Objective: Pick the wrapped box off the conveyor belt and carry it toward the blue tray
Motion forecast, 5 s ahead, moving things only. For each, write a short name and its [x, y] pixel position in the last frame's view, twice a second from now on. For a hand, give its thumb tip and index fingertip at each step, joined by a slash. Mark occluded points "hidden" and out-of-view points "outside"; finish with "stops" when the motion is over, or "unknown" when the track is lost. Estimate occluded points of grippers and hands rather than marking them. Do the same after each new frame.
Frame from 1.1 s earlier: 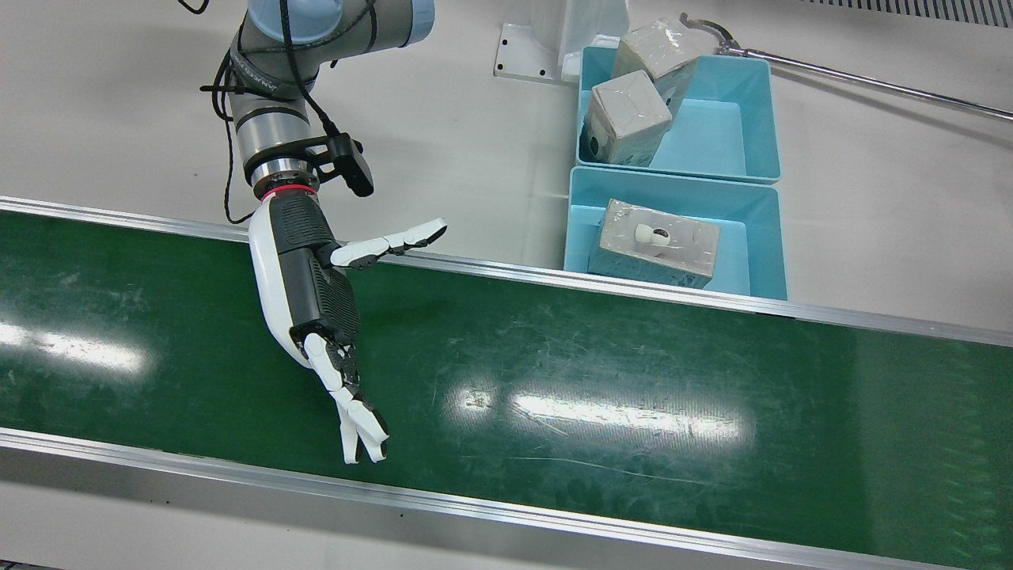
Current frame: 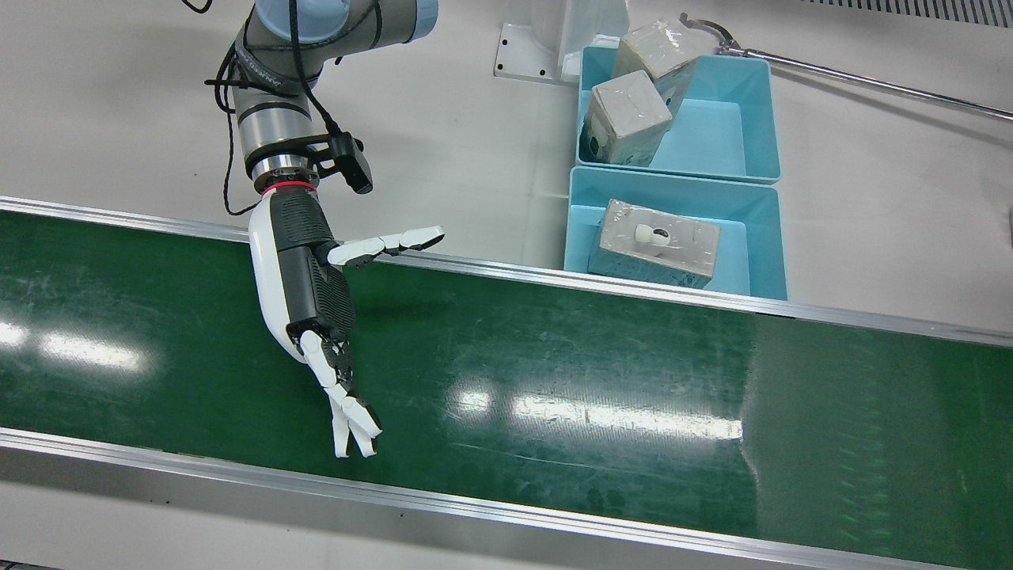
white plastic-wrapped box: hidden hidden [1011, 435] [988, 428] [957, 421] [907, 413] [854, 405] [804, 397] [752, 390] [701, 383] [649, 375]
white and black five-fingered robot hand: [442, 234]/[380, 432] [439, 233]/[379, 431] [437, 231]/[378, 429] [438, 232]/[381, 426] [439, 232]/[383, 424] [440, 231]/[383, 424] [443, 235]/[388, 426] [451, 233]/[402, 422] [452, 234]/[405, 423] [447, 239]/[401, 429] [443, 244]/[396, 435]

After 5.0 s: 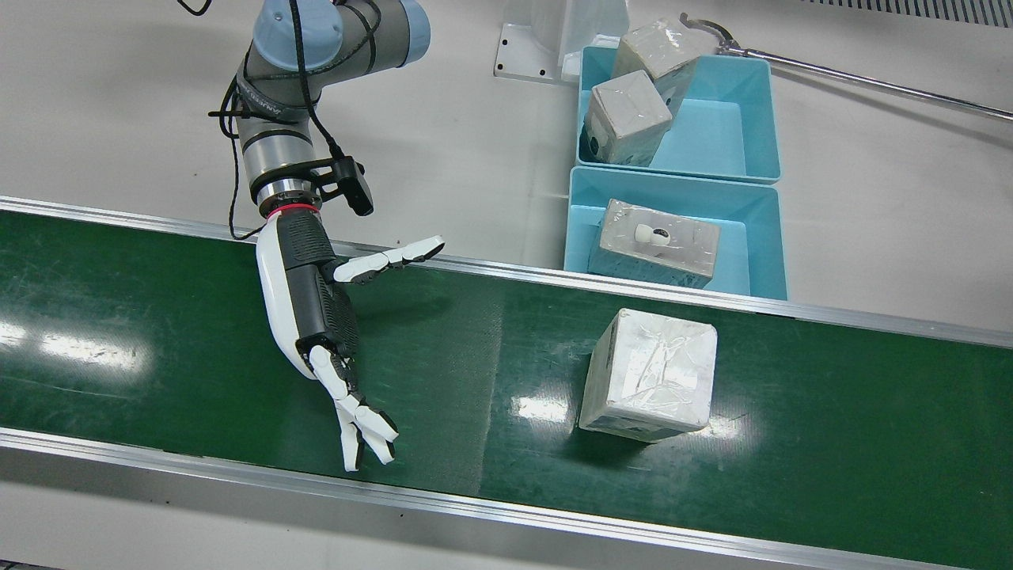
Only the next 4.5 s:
white plastic-wrapped box: [649, 375] [594, 367] [539, 359] [481, 352] [432, 345] [422, 337] [413, 329] [532, 240] [637, 194] [739, 158]
white and black five-fingered robot hand: [443, 244]/[396, 435] [440, 250]/[390, 440] [437, 255]/[384, 443] [436, 257]/[384, 443] [437, 259]/[390, 436] [439, 265]/[407, 414] [442, 271]/[424, 393] [551, 173]/[540, 323] [648, 130]/[642, 277] [742, 101]/[741, 238]

